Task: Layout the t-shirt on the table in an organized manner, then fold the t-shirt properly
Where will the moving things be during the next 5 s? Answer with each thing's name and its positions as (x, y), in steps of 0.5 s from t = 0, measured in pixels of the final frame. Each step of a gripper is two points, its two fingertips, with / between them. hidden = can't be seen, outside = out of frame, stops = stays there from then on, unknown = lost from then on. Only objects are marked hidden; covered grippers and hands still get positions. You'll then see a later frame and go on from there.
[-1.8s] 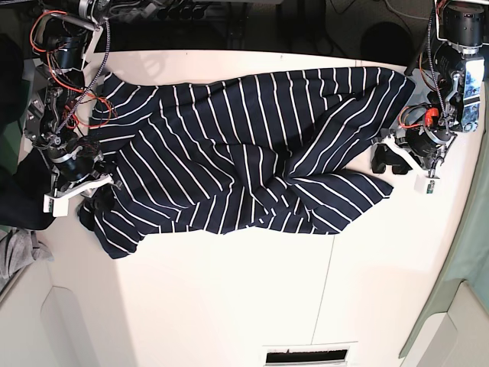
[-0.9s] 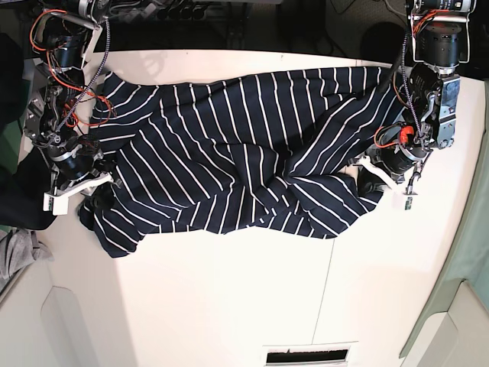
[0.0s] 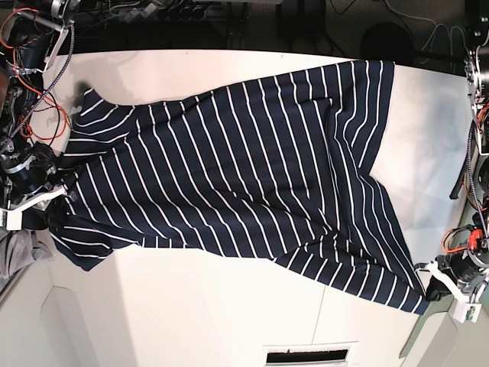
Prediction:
navy striped t-shirt: (248, 182) (256, 177) (256, 171) (257, 171) (257, 171) (256, 172) (257, 172) (259, 171) (264, 170) (273, 169) (283, 167)
robot's left gripper: (423, 300)/(422, 300) (403, 274)/(402, 273) (393, 240)/(384, 236) (403, 262)/(396, 263) (331, 221)/(323, 221) (315, 168)/(307, 167) (342, 158)/(334, 157) (345, 158)/(337, 157) (347, 155)/(339, 155) (354, 155)/(346, 154) (385, 153)/(376, 151)
robot's right gripper: (63, 230)/(61, 230) (80, 196)/(78, 195) (93, 154)/(90, 152) (51, 232)/(34, 223) (79, 219)/(59, 220) (102, 219)/(102, 219) (47, 312)/(46, 312) (70, 257)/(41, 256) (104, 228)/(76, 230) (121, 247)/(121, 247) (76, 343)/(75, 343)

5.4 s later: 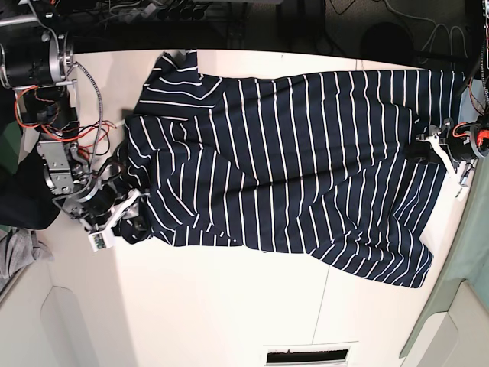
navy striped t-shirt: (292, 165) (290, 166) (274, 184) (253, 209) (254, 207) (256, 204) (267, 199) (276, 194) (278, 193) (278, 192) (280, 187)
robot's left gripper: (411, 160)/(402, 158) (410, 159)/(401, 157) (412, 156)/(404, 153) (413, 156)/(404, 153) (378, 187)/(373, 185) (342, 165)/(342, 164) (378, 211)/(378, 211) (346, 269)/(333, 264) (223, 238)/(209, 230) (169, 191)/(168, 190) (186, 136)/(186, 135)
robot's right gripper: (143, 238)/(122, 243) (137, 239)/(135, 240) (108, 325)/(107, 325) (116, 336)/(90, 339) (123, 231)/(98, 232) (139, 196)/(138, 196) (201, 146)/(200, 146) (157, 224)/(132, 227) (92, 256)/(70, 253) (120, 235)/(116, 235) (87, 264)/(86, 264)

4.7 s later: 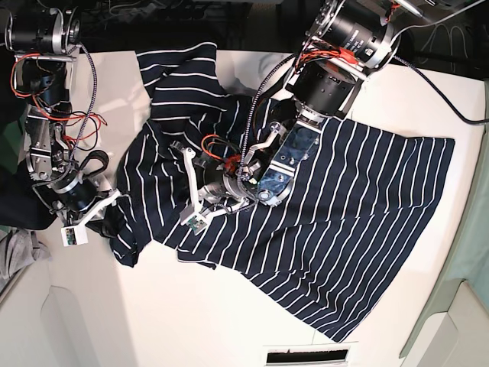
navy striped t-shirt: (278, 191) (281, 183) (280, 180) (278, 179) (287, 182) (283, 180) (279, 178) (274, 177) (272, 176) (271, 177) (261, 173)
robot's left gripper: (174, 184)/(173, 183) (183, 134)/(183, 133) (184, 129)/(183, 128) (169, 142)/(168, 141) (243, 205)/(243, 204) (178, 136)/(167, 121) (230, 193)/(216, 178) (341, 205)/(324, 195) (360, 214)/(343, 209) (358, 214)/(356, 213) (375, 206)/(374, 206)
robot's right gripper: (115, 242)/(114, 242) (70, 293)/(69, 293) (89, 293)/(62, 290) (154, 240)/(154, 240) (112, 225)/(112, 225) (104, 261)/(100, 261) (106, 248)/(88, 242) (134, 182)/(117, 178) (180, 198)/(163, 194) (166, 199)/(165, 199) (104, 173)/(103, 173)

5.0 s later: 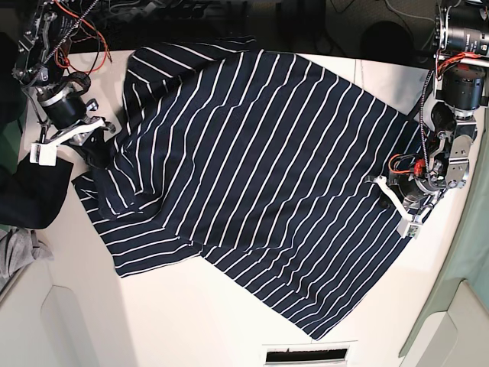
navy striped t-shirt: (261, 173) (256, 169) (256, 168) (256, 169) (250, 175) (244, 181) stops
robot's left gripper: (375, 206)/(374, 206) (375, 206)/(374, 206) (382, 215)/(381, 215) (373, 214)/(372, 214) (366, 169)/(366, 169) (336, 189)/(336, 188) (343, 216)/(343, 216) (374, 172)/(374, 172) (376, 140)/(367, 137) (383, 137)/(375, 134) (432, 156)/(415, 153)
robot's right gripper: (104, 173)/(103, 173) (88, 139)/(87, 139) (66, 201)/(51, 196) (132, 164)/(132, 164) (99, 134)/(99, 134) (98, 216)/(98, 216) (99, 230)/(99, 230) (83, 144)/(82, 144) (90, 138)/(89, 138) (74, 174)/(74, 174) (61, 142)/(61, 142)

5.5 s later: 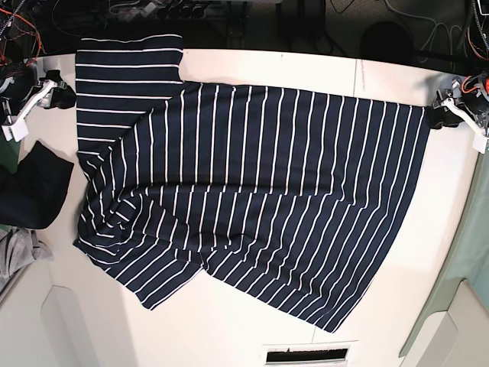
navy striped t-shirt: (242, 183) (242, 183) (242, 182) (240, 180) (235, 174) (230, 181) (227, 205) (226, 212) (228, 210) (228, 210) (232, 211)
robot's left gripper: (440, 125)/(423, 125) (436, 124)/(420, 123) (414, 119)/(402, 117) (416, 107)/(414, 106) (423, 111)/(422, 110) (437, 128)/(436, 128) (407, 165)/(406, 165) (398, 175)/(389, 172) (424, 164)/(413, 164) (413, 156)/(396, 158) (398, 169)/(394, 170)
robot's right gripper: (74, 112)/(61, 111) (109, 95)/(97, 96) (116, 92)/(110, 93) (93, 80)/(92, 80) (76, 78)/(75, 78) (52, 102)/(51, 102) (51, 170)/(50, 170) (67, 183)/(55, 178) (56, 134)/(44, 127) (76, 139)/(63, 130) (83, 160)/(76, 153)

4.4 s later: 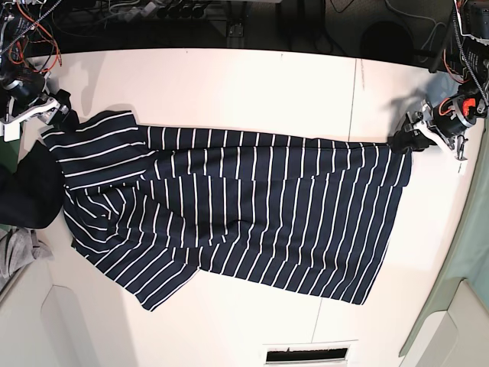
navy striped t-shirt: (228, 210) (229, 211) (241, 204) (241, 180) (239, 180) (238, 180) (240, 180) (242, 178) (244, 176) stops
robot's left gripper: (409, 153)/(392, 154) (406, 166)/(390, 168) (424, 162)/(422, 162) (419, 123)/(417, 123) (417, 133)/(415, 132) (418, 138)/(412, 136) (439, 186)/(426, 183) (402, 220)/(390, 220) (398, 200)/(392, 201) (393, 196)/(388, 196) (401, 227)/(388, 226)
robot's right gripper: (72, 135)/(59, 127) (82, 162)/(72, 152) (93, 144)/(92, 143) (84, 110)/(83, 110) (81, 113)/(80, 112) (70, 125)/(59, 120) (51, 178)/(39, 172) (89, 234)/(82, 231) (101, 201)/(101, 201) (93, 202)/(93, 202) (77, 246)/(62, 240)

